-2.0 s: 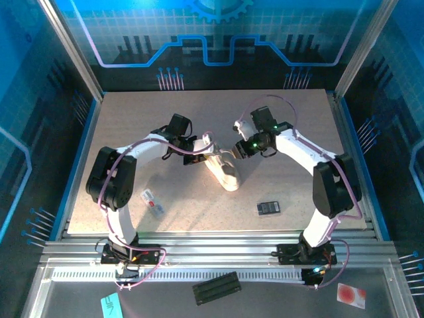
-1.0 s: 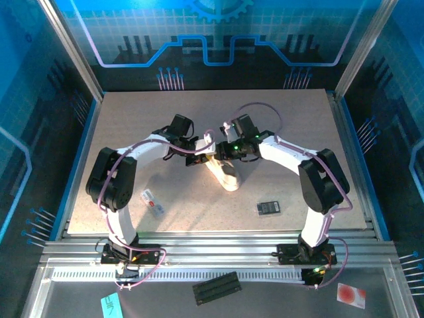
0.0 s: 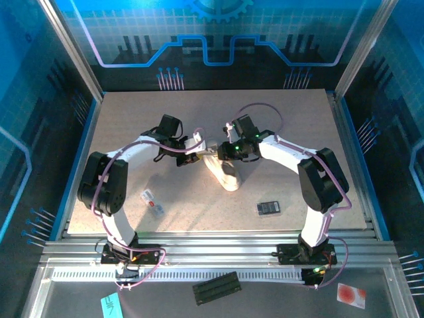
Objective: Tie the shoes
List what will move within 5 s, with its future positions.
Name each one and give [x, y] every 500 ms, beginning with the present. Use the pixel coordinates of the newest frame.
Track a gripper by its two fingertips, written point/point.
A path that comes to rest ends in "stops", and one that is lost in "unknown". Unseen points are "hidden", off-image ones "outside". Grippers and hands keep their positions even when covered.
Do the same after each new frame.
beige sneaker: [221, 165] [221, 165] [221, 165] [221, 165] [221, 165] [217, 163] [212, 162] [213, 166] stops
robot's left gripper: [200, 157]/[200, 157] [195, 157]/[195, 158] [194, 147]/[196, 155] [207, 154]/[213, 163] [216, 162]/[224, 169] [217, 162]/[218, 162] [208, 158]/[208, 158] [207, 157]/[210, 159] [203, 160]/[207, 163] [204, 160]/[204, 160] [201, 160]/[201, 160]
robot's right gripper: [220, 155]/[224, 155] [219, 155]/[226, 155] [231, 141]/[240, 143] [232, 146]/[239, 148] [226, 150]/[233, 152] [225, 152]/[226, 152] [227, 142]/[227, 142] [225, 144]/[225, 144] [224, 146]/[224, 146] [214, 148]/[214, 148] [209, 134]/[209, 134]

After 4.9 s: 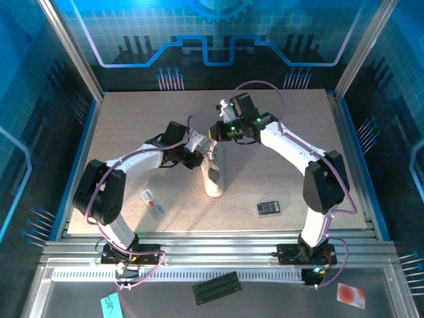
robot's left gripper: [202, 160]/[202, 160] [201, 161]/[201, 161] [200, 164]/[200, 164] [199, 169]/[199, 169] [197, 171]/[197, 171] [196, 171]/[198, 173] [193, 167]/[199, 174] [198, 157]/[205, 161] [207, 153]/[212, 154] [210, 152]/[214, 153] [209, 156]/[213, 156]
robot's right gripper: [210, 135]/[210, 135] [211, 138]/[211, 138] [229, 149]/[229, 149] [235, 152]/[235, 152] [237, 158]/[237, 158] [239, 161]/[240, 161] [234, 147]/[240, 147] [220, 145]/[225, 147] [214, 147]/[218, 149] [213, 149]/[216, 151] [213, 151]/[216, 153]

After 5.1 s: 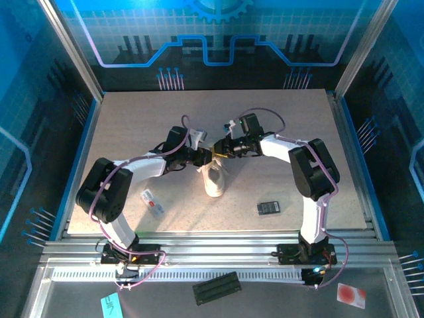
robot's left gripper: [210, 156]/[213, 156] [211, 156]/[211, 156] [212, 156]/[212, 156] [210, 157]/[211, 157] [209, 157]/[211, 157] [202, 151]/[211, 152] [197, 147]/[204, 146] [202, 151]/[207, 150] [206, 151]/[206, 151] [203, 150]/[203, 150] [194, 146]/[194, 146]
robot's right gripper: [212, 152]/[215, 153] [214, 151]/[214, 151] [219, 150]/[219, 150] [223, 146]/[223, 146] [226, 141]/[227, 141] [228, 135]/[232, 135] [207, 153]/[212, 150] [209, 157]/[214, 153] [211, 159]/[213, 157] stops

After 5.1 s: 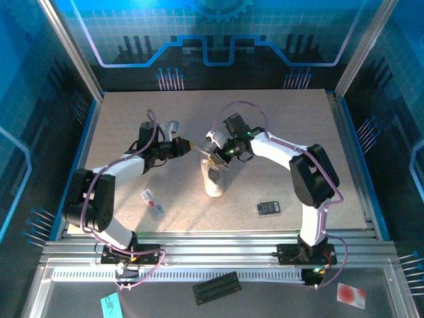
robot's left gripper: [192, 145]/[192, 145] [185, 143]/[185, 143] [179, 145]/[185, 145] [190, 158]/[195, 164] [197, 158]/[200, 167] [199, 154]/[203, 163] [206, 158]/[207, 164] [205, 162]/[205, 162] [199, 162]/[199, 162] [195, 164]/[195, 164] [194, 164]/[194, 164]
robot's right gripper: [212, 160]/[213, 158] [212, 160]/[213, 159] [209, 159]/[214, 154] [216, 150]/[223, 146] [209, 170]/[219, 163] [218, 163]/[218, 163] [226, 152]/[226, 152] [224, 155]/[224, 155] [231, 157]/[231, 157] [234, 166]/[234, 166] [236, 168]/[236, 168]

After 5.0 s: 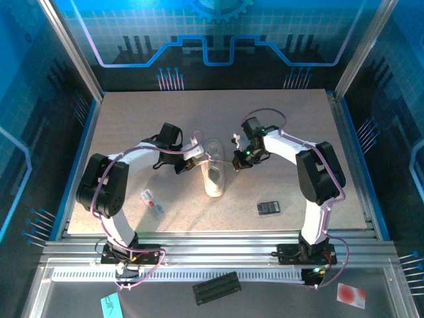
robot's left gripper: [194, 164]/[194, 164] [193, 165]/[193, 165] [192, 166]/[193, 169] [190, 156]/[194, 163] [214, 154]/[214, 155] [215, 153]/[216, 154] [216, 156]/[216, 157] [215, 158]/[215, 158] [215, 158]/[215, 158] [212, 150]/[218, 155] [199, 142]/[206, 143]
robot's right gripper: [236, 168]/[236, 168] [237, 170]/[237, 170] [236, 169]/[239, 168] [240, 153]/[247, 153] [224, 149]/[230, 151] [219, 151]/[224, 153] [220, 153]/[220, 153] [223, 144]/[223, 144] [230, 145]/[230, 145] [232, 140]/[236, 140] [212, 153]/[218, 150]

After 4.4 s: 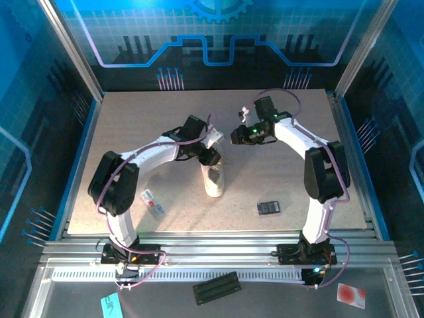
robot's left gripper: [212, 154]/[218, 159] [197, 139]/[203, 140] [206, 146]/[211, 145] [212, 149]/[214, 148] [212, 148]/[212, 148] [203, 143]/[203, 143] [197, 144]/[197, 144] [190, 146]/[194, 145] [189, 144]/[195, 147] [197, 155]/[201, 163] [201, 156]/[205, 163]
robot's right gripper: [231, 141]/[236, 142] [215, 149]/[221, 147] [212, 154]/[218, 152] [211, 156]/[217, 153] [212, 157]/[215, 156] [212, 158]/[215, 157] [213, 158]/[216, 156] [213, 157]/[219, 154] [224, 140]/[232, 139] [225, 157]/[233, 158] [222, 159]/[228, 160]

